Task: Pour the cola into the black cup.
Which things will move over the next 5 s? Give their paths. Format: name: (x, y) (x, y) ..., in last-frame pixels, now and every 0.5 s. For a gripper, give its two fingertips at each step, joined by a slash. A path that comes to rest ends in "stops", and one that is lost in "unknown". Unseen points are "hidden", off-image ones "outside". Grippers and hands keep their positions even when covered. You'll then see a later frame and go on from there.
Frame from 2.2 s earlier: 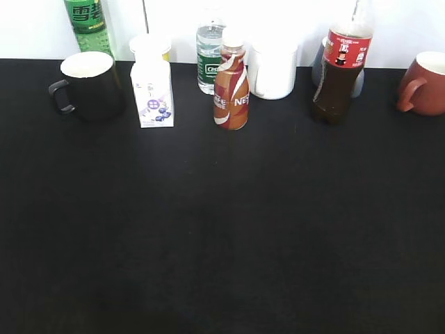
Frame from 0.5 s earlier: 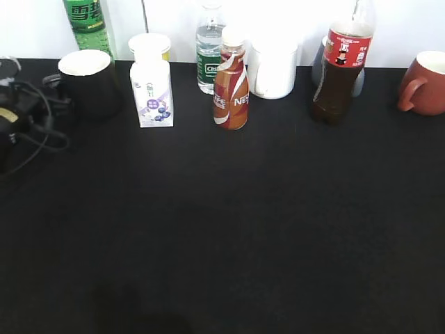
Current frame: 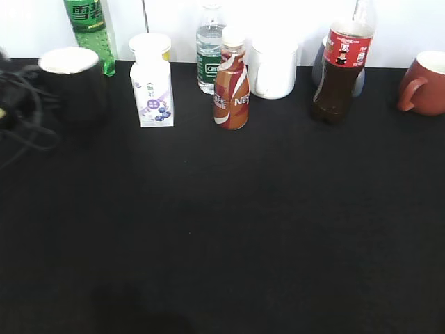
black mug with white interior: (73, 86) (100, 114) (112, 111) (128, 119) (143, 130) (155, 144) (168, 159) (171, 163) (174, 172) stops
cola bottle with red label: (343, 61) (343, 61) (343, 61) (343, 61) (332, 65) (310, 73) (289, 82) (278, 78) (272, 89) stops
robot's left gripper: (36, 76)/(38, 76) (63, 91)/(65, 92) (80, 86)/(82, 87) (106, 92)/(107, 93) (106, 92)/(107, 93) (125, 102)/(126, 103) (154, 118)/(155, 119) (153, 120)/(154, 121) (157, 126)/(158, 127) stops
robot's right gripper: outside outside outside (322, 80)/(360, 81) (320, 81)/(342, 80) (303, 65)/(328, 56) (284, 105)/(300, 80) (294, 86)/(306, 58) (298, 78)/(304, 50) stops

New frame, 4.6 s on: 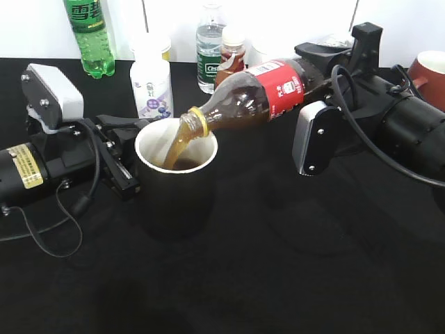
black mug with white interior: (175, 175) (175, 175) (174, 169) (164, 149) (112, 114) (80, 90) (89, 92) stops
cola bottle with red label: (271, 91) (271, 89) (272, 80) (320, 49) (342, 48) (349, 54) (341, 58) (332, 64) stops
robot's left gripper: (157, 126)/(158, 128) (157, 126)/(158, 127) (155, 122)/(157, 123) (148, 111)/(150, 112) (43, 94)/(45, 94) (52, 80)/(54, 80) (17, 101)/(38, 101) outside/(6, 77) (29, 169)/(52, 170) outside outside
robot's right gripper: (298, 77)/(303, 49) (299, 74)/(304, 47) (298, 72)/(305, 44) (284, 71)/(308, 57) (326, 94)/(349, 93) (322, 79)/(346, 77) (310, 67)/(333, 64) (305, 82)/(343, 80) (321, 130)/(361, 125) outside outside

